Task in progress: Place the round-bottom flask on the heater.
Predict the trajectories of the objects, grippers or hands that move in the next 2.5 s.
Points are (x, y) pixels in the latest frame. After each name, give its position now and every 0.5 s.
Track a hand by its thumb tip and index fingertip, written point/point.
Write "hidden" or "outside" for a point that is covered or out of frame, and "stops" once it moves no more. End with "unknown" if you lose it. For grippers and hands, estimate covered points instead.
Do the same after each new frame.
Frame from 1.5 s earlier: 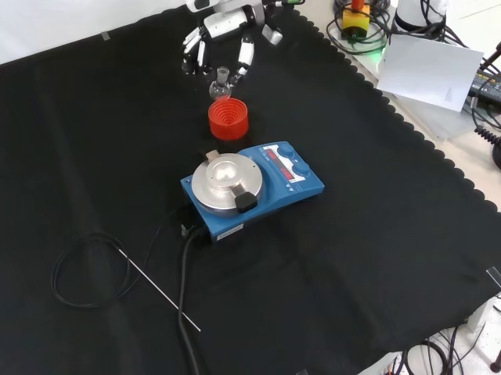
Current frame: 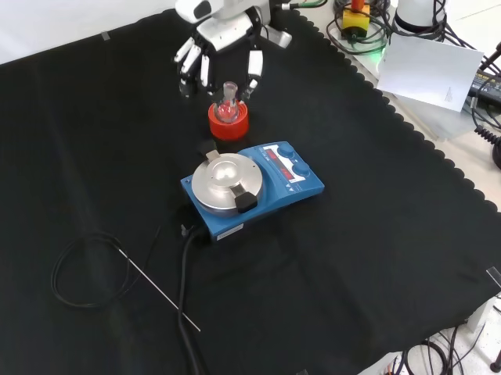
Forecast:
round-bottom glass flask: (228, 105) (223, 139) (222, 163) stops
white robot hand: (242, 98)/(215, 96) (237, 130)/(209, 131) (237, 153)/(209, 156) (237, 154)/(209, 156) (235, 153)/(203, 157) (235, 154)/(191, 162)

